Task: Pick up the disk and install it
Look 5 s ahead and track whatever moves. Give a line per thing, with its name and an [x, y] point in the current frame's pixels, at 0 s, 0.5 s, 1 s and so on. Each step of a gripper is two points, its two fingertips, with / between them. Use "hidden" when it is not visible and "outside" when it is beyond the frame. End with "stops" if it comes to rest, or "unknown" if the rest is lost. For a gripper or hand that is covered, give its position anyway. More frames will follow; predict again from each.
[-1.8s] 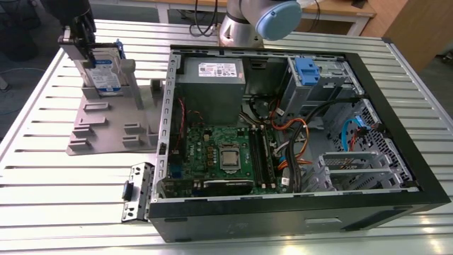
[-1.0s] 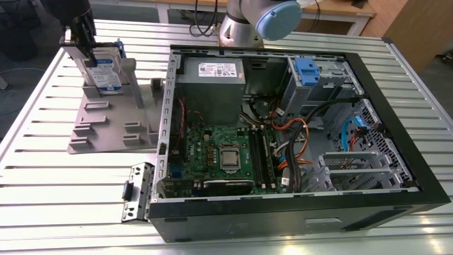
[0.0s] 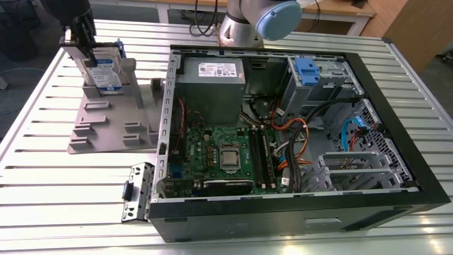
hard disk in blue caddy: [103, 69] [102, 68] [102, 66] [101, 63] [100, 61] [99, 58] [97, 56] [96, 54] [95, 51] [94, 48] [93, 44]
gripper: [94, 58]/[92, 65] [94, 56]/[91, 64] [93, 54]/[90, 61] [92, 51]/[89, 59] [90, 49]/[88, 56] [90, 47]/[87, 55] [89, 45]/[86, 53] [88, 43]/[85, 51] [86, 39]/[83, 47] [84, 35]/[81, 43] [82, 31]/[79, 39]

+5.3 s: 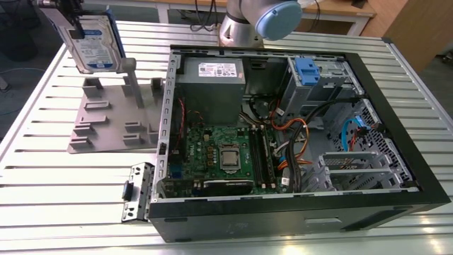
hard disk in blue caddy: [92, 43] [90, 39] [89, 35] [87, 32] [86, 28] [84, 25] [83, 22] [82, 19] [81, 17] [80, 15] [79, 13]
gripper: [81, 28]/[78, 36] [80, 24]/[76, 32] [78, 20]/[74, 28] [76, 16]/[72, 24] [74, 11]/[70, 19] [71, 6]/[68, 14] [69, 1]/[65, 8] outside/[63, 3] outside outside outside

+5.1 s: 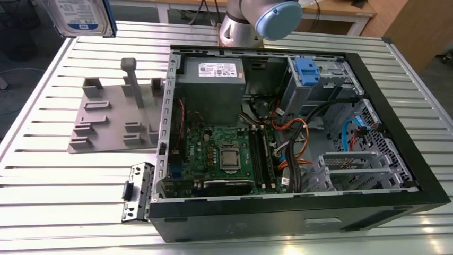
hard disk in blue caddy: [79, 13] [78, 11] [77, 9] [76, 8] [75, 6] [74, 5] [73, 3] [73, 3] [73, 2] stops

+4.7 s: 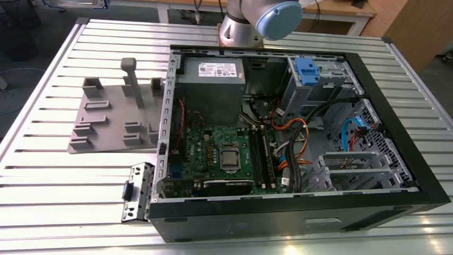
hard disk in blue caddy: [75, 3] [78, 3] [80, 3] [83, 4] [87, 4] [91, 4] [95, 5] [100, 5] [104, 6] [109, 6] [114, 6]

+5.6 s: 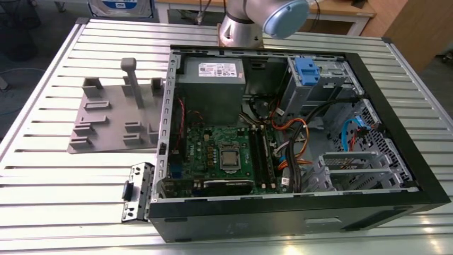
hard disk in blue caddy: [120, 6] [127, 7] [135, 7] [144, 8] [153, 8] [161, 9] [163, 11] [164, 12] stops

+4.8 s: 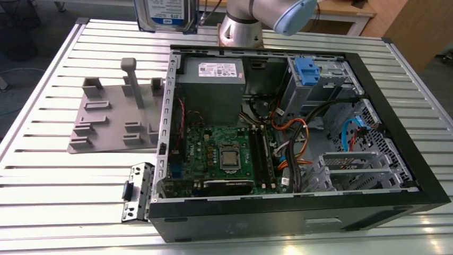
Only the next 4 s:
hard disk in blue caddy: [166, 12] [168, 13] [169, 13] [171, 14] [172, 15] [176, 16] [180, 17] [184, 18] [189, 20]

